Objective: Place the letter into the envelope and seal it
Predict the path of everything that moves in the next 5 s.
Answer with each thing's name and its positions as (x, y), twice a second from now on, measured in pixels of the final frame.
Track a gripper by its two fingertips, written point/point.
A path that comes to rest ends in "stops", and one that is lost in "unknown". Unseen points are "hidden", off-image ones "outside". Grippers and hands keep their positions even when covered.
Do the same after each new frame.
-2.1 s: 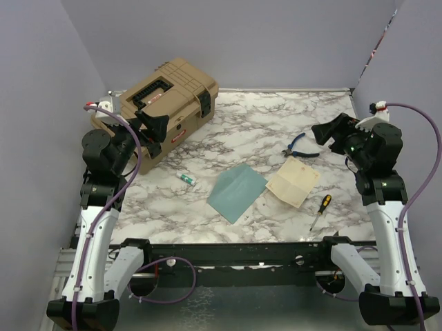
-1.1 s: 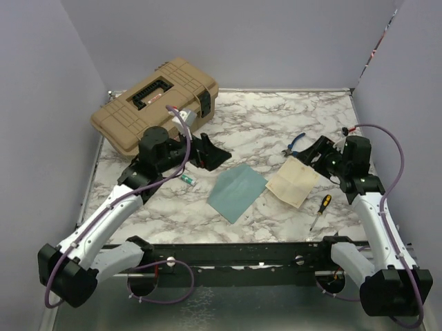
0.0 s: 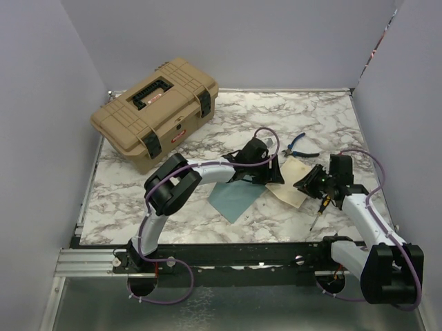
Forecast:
cream paper letter: (293, 182) (287, 172) (282, 155) (282, 134) (283, 127) (286, 123) (282, 126) (277, 129) (270, 136) (260, 149) (256, 167)
robot's left gripper: (272, 183)/(284, 182) (279, 184)/(279, 184) (264, 144)/(264, 144) (262, 139)/(262, 139) (264, 133)/(264, 133) (257, 128)/(261, 128) (254, 132)/(261, 132) (259, 134)/(259, 134) (252, 132)/(252, 132) (251, 138)/(251, 138) (250, 153)/(250, 153)
robot's right gripper: (295, 184)/(298, 187) (292, 184)/(296, 188) (289, 156)/(297, 164) (293, 133)/(297, 141) (295, 128)/(294, 131) (298, 130)/(298, 130) (294, 131)/(294, 131) (290, 137)/(293, 133) (315, 122)/(327, 113) (289, 137)/(298, 135) (276, 165)/(279, 152)

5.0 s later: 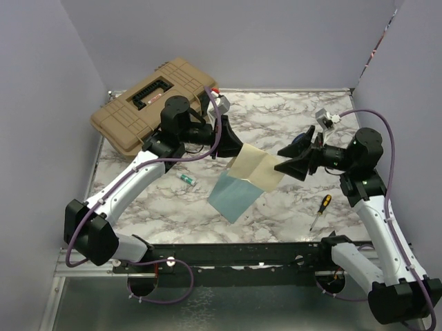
cream paper letter: (256, 168) (256, 166) (257, 152) (263, 157) (267, 158) (267, 161) (267, 156) (269, 142) (269, 137) (267, 136) (265, 153)
robot's left gripper: (250, 153)/(250, 153) (250, 152)/(249, 155) (212, 126)/(227, 138) (236, 135)/(246, 148) (249, 148)/(255, 164) (259, 150)/(261, 162) (259, 160)/(259, 160) (261, 144)/(261, 144) (262, 137)/(262, 137) (242, 145)/(256, 150) (197, 201)/(219, 197)
robot's right gripper: (276, 165)/(278, 152) (273, 160)/(273, 160) (275, 142)/(275, 142) (272, 150)/(272, 150) (269, 144)/(269, 144) (267, 149)/(267, 149) (271, 146)/(270, 141) (276, 140)/(278, 130) (274, 137)/(273, 134) (270, 129)/(270, 129) (267, 151)/(267, 151)

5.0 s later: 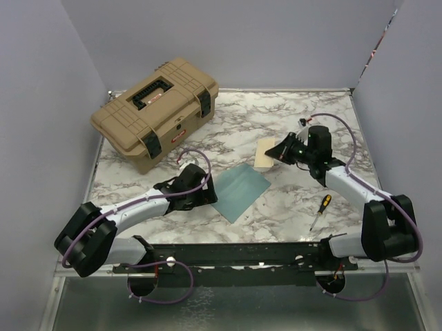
cream paper letter: (264, 153) (267, 157) (274, 167) (277, 167) (278, 161) (278, 147) (276, 149) (279, 156) (283, 167) (285, 164) (272, 169)
teal envelope: (238, 192) (238, 192) (249, 190) (252, 190) (255, 188) (258, 188) (258, 187) (258, 184) (255, 178) (250, 177) (249, 177)
robot's left gripper: (196, 203)/(218, 198) (212, 194)/(225, 191) (238, 175)/(240, 175) (243, 175)/(243, 175) (251, 169)/(251, 169) (240, 156)/(251, 164) (249, 209)/(258, 216) (246, 207)/(255, 212) (229, 180)/(239, 182) (225, 169)/(237, 169) (223, 172)/(237, 172)
robot's right gripper: (267, 152)/(267, 152) (269, 156)/(269, 156) (276, 166)/(276, 166) (279, 165)/(279, 165) (281, 163)/(281, 163) (279, 147)/(279, 147) (277, 147)/(277, 147) (279, 158)/(279, 158) (283, 174)/(283, 174) (286, 174)/(286, 174) (270, 175)/(270, 175)

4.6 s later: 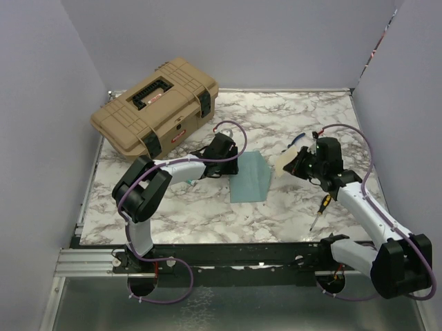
cream paper letter: (285, 161) (268, 172) (266, 175) (264, 181) (262, 181) stops
teal envelope: (249, 177) (249, 177) (249, 177) (248, 178) (249, 178) (249, 180) (252, 182) (255, 181) stops
robot's left gripper: (225, 169)/(237, 170) (223, 173)/(237, 173) (225, 174)/(237, 175) (229, 175)/(238, 175) (231, 174)/(240, 175) (232, 174)/(241, 175) (235, 175)/(244, 176) (237, 175)/(245, 176) (237, 175)/(246, 175) (239, 171)/(249, 171) (240, 170)/(250, 171)
robot's right gripper: (284, 168)/(284, 168) (269, 177)/(269, 177) (269, 181)/(269, 181) (267, 186)/(267, 186) (265, 184)/(265, 184) (266, 190)/(266, 190) (263, 187)/(263, 187) (260, 182)/(267, 186) (267, 174)/(273, 177) (268, 172)/(272, 174) (262, 169)/(266, 171)

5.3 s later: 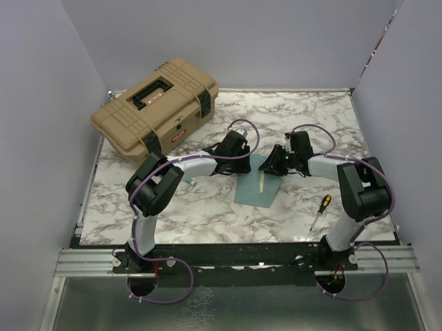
green and white glue stick: (186, 179) (186, 179) (186, 179) hidden hidden (72, 250) stops
robot's left gripper: (241, 170)/(250, 171) (239, 171)/(249, 172) (239, 173)/(247, 174) (237, 174)/(247, 174) (193, 174)/(213, 168) (178, 181)/(195, 173) (171, 174)/(190, 165) (138, 181)/(153, 167) (95, 204)/(99, 187) (81, 228)/(80, 211) (83, 243)/(81, 231)

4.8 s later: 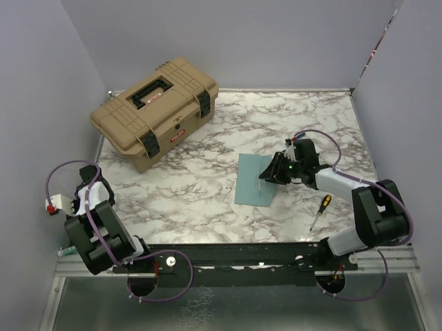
green and white glue stick: (70, 250) (70, 250) (70, 250) (70, 251) (69, 246) hidden hidden hidden hidden hidden (249, 164)
robot's left gripper: (80, 236)/(78, 222) (81, 243)/(79, 231) (80, 250)/(75, 239) (81, 250)/(78, 242) (82, 240)/(81, 238) (91, 214)/(90, 212) (130, 188)/(131, 185) (163, 187)/(165, 185) (217, 180)/(219, 180) (243, 172)/(245, 173) (249, 168)/(250, 169)
robot's right gripper: (259, 176)/(265, 179) (259, 177)/(264, 179) (259, 177)/(264, 180) (262, 177)/(267, 179) (263, 177)/(267, 179) (263, 177)/(267, 179) (263, 172)/(267, 174) (262, 169)/(267, 172) (257, 160)/(265, 165) (253, 156)/(257, 161) (251, 156)/(253, 158)

